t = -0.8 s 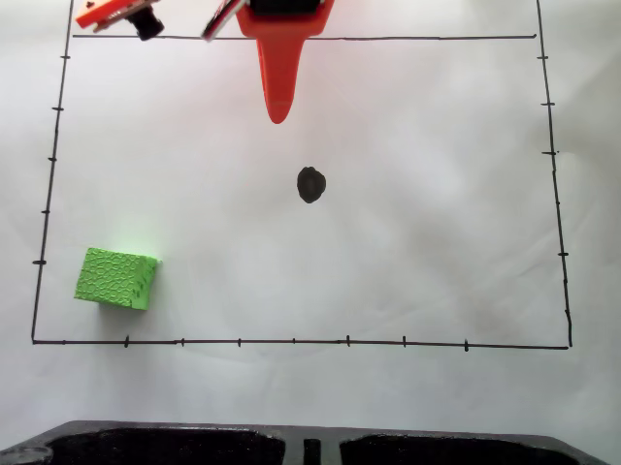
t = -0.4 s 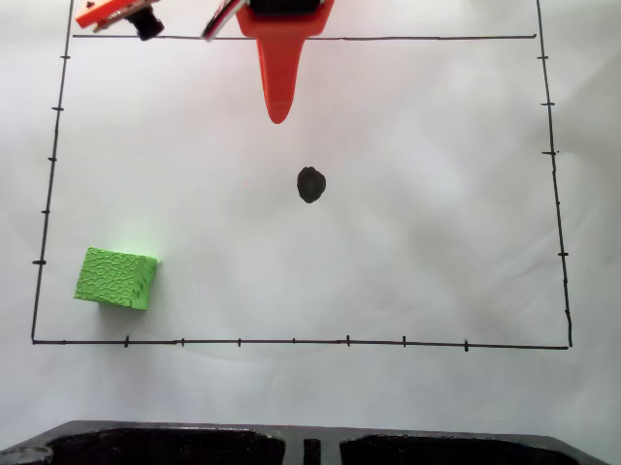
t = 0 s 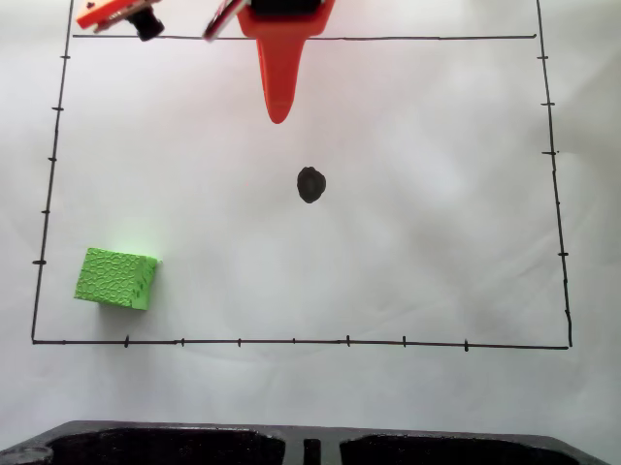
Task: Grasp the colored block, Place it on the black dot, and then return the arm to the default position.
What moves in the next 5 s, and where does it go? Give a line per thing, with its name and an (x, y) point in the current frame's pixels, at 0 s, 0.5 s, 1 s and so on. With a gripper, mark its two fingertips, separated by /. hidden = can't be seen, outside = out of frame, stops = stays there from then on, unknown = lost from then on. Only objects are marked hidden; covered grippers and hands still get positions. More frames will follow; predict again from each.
green block: (116, 278) (116, 278) (116, 278) (116, 278) (116, 278) (116, 278) (116, 278) (116, 278) (116, 277) (133, 267) (221, 218)
gripper: (274, 128)/(274, 128) (277, 122)/(277, 122) (217, 132)/(217, 132) (112, 177)/(106, 186) (92, 204)/(62, 254) (90, 223)/(42, 301) (122, 247)/(80, 323) (138, 250)/(104, 321) (135, 256)/(110, 305) (132, 255)/(115, 291) (217, 205)/(207, 243)

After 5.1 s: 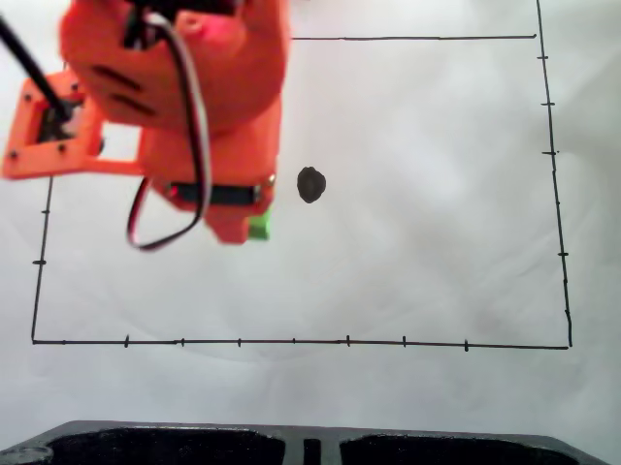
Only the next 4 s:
green block: (239, 208) (284, 189) (311, 181) stops
gripper: (241, 192)/(234, 230) (309, 167)/(309, 204) (305, 158)/(306, 194) (302, 153)/(305, 227) (301, 112)/(313, 197) (286, 53)/(307, 108) (275, 51)/(275, 51) (280, 103)/(280, 103) (282, 127)/(282, 127)

